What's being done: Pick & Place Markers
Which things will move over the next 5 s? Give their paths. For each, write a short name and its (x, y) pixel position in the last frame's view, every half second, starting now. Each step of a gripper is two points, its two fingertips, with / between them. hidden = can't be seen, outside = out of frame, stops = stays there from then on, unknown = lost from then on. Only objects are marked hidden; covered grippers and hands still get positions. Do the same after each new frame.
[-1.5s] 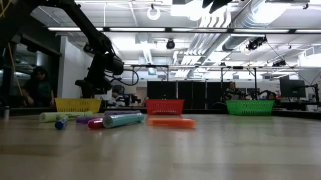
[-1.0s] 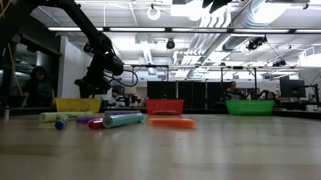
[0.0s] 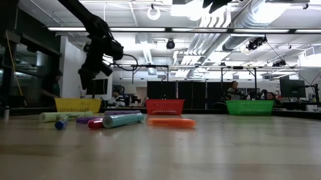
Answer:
lavender highlighter: (122, 114) (122, 114) (122, 114) (122, 114) (122, 114) (122, 114) (125, 114) (131, 111) (151, 97) (171, 83) (189, 70)
robot's left gripper: (86, 86)/(84, 88) (95, 79)/(95, 81) (113, 78)/(115, 77) (118, 84)/(124, 84) (113, 105)/(121, 106) (110, 117)/(117, 119) (112, 123)/(116, 124) (115, 123)/(116, 124) (120, 117)/(121, 117) (148, 104)/(150, 102) (191, 71)/(192, 68)
robot's right gripper: (203, 9)/(208, 13) (209, 12)/(213, 16) (216, 11)/(220, 14) (223, 32)/(227, 36) (225, 35)/(229, 40) (238, 41)/(241, 44) (246, 39)/(249, 42) (244, 37)/(247, 40) (252, 50)/(256, 53) (243, 67)/(250, 72) (227, 57)/(231, 67)

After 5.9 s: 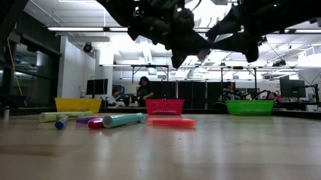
lavender highlighter: (208, 46) (209, 43) (210, 43) (212, 44) (215, 58) (217, 61) (223, 72) (241, 79) (232, 90) (235, 91) (241, 92)
robot's left gripper: (208, 49)/(208, 45) (210, 45)/(210, 41) (211, 41)/(212, 37) (207, 49)/(207, 35) (177, 47)/(177, 36) (163, 25)/(162, 14) (140, 24)/(138, 14) (132, 24)/(128, 14) (128, 25)/(124, 14) (122, 26)/(117, 15) (123, 23)/(119, 12)
robot's right gripper: (205, 36)/(209, 45) (197, 33)/(199, 40) (198, 34)/(198, 37) (198, 37)/(199, 39) (200, 53)/(200, 55) (202, 60)/(203, 60) (217, 84)/(217, 83) (238, 89)/(238, 88) (232, 94)/(234, 94) (234, 93)/(235, 93) (246, 88)/(247, 88)

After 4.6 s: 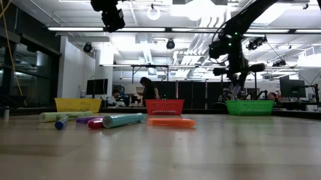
lavender highlighter: (237, 91) (242, 92) (246, 93) (248, 93) (246, 107) (246, 111) stops
robot's left gripper: (121, 26)/(117, 15) (123, 23)/(119, 12) (123, 23)/(119, 12) (123, 23)/(119, 12) (123, 23)/(119, 12) (123, 23)/(119, 12) (123, 23)/(119, 12) (122, 23)/(118, 13) (121, 21)/(118, 12) (114, 32)/(113, 22) (95, 32)/(94, 20)
robot's right gripper: (240, 91)/(241, 91) (250, 87)/(252, 87) (252, 96)/(254, 96) (251, 98)/(253, 98) (249, 98)/(252, 98) (243, 96)/(250, 97) (232, 86)/(239, 87) (218, 74)/(225, 74) (199, 66)/(205, 67) (193, 51)/(197, 55) (188, 71)/(189, 76)

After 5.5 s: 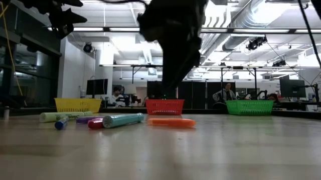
orange highlighter: (171, 123) (171, 123) (171, 123) (171, 123) (172, 122) (172, 122) (174, 118) (175, 94) (167, 75) (168, 76) (164, 83)
robot's left gripper: (86, 19)/(83, 5) (79, 16)/(73, 0) (76, 20)/(70, 4) (76, 20)/(70, 4) (74, 23)/(68, 8) (73, 24)/(68, 9) (72, 26)/(66, 11) (72, 25)/(67, 10) (73, 25)/(68, 10) (79, 30)/(77, 17) (82, 33)/(82, 21)
robot's right gripper: (165, 86)/(169, 89) (166, 113)/(172, 113) (158, 113)/(164, 113) (168, 128)/(174, 126) (175, 146)/(179, 143) (174, 145)/(175, 145) (173, 127)/(174, 126) (172, 94)/(173, 94) (165, 75)/(165, 74) (168, 77)/(168, 77) (162, 81)/(162, 80)

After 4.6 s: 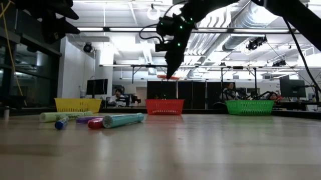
orange highlighter: (169, 77) (163, 85) (164, 90) (166, 94) (167, 99) (166, 106) (166, 111) stops
robot's left gripper: (80, 31)/(78, 18) (82, 33)/(83, 21) (84, 35)/(85, 23) (84, 35)/(85, 23) (84, 35)/(85, 23) (83, 35)/(85, 23) (81, 36)/(82, 24) (77, 33)/(76, 20) (74, 30)/(71, 16) (70, 28)/(67, 12) (68, 26)/(63, 9)
robot's right gripper: (167, 78)/(167, 78) (161, 84)/(161, 84) (166, 98)/(167, 98) (166, 97)/(166, 97) (166, 97)/(166, 98) (167, 97)/(168, 97) (157, 78)/(158, 79) (144, 66)/(143, 67) (129, 55)/(136, 60) (127, 57)/(140, 62) (117, 93)/(144, 99)

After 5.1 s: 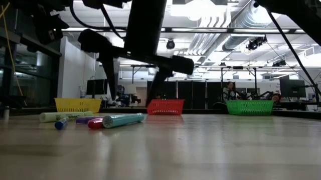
teal highlighter: (123, 120) (125, 120) (126, 120) (129, 120) (142, 121) (152, 122) (156, 122) (160, 122) (170, 120) (194, 93) (190, 91)
robot's left gripper: (67, 25)/(63, 9) (67, 25)/(62, 9) (66, 26)/(61, 9) (66, 26)/(61, 10) (65, 28)/(60, 12) (65, 28)/(60, 12) (63, 30)/(58, 15) (63, 30)/(58, 15) (63, 31)/(58, 15) (64, 32)/(59, 16) (63, 36)/(59, 21)
robot's right gripper: (117, 98)/(145, 104) (127, 103)/(154, 107) (131, 118)/(157, 121) (131, 133)/(161, 136) (133, 139)/(168, 142) (153, 151)/(172, 151) (163, 151)/(173, 150) (168, 151)/(173, 149) (171, 126)/(174, 125) (195, 97)/(197, 95) (192, 94)/(194, 93)

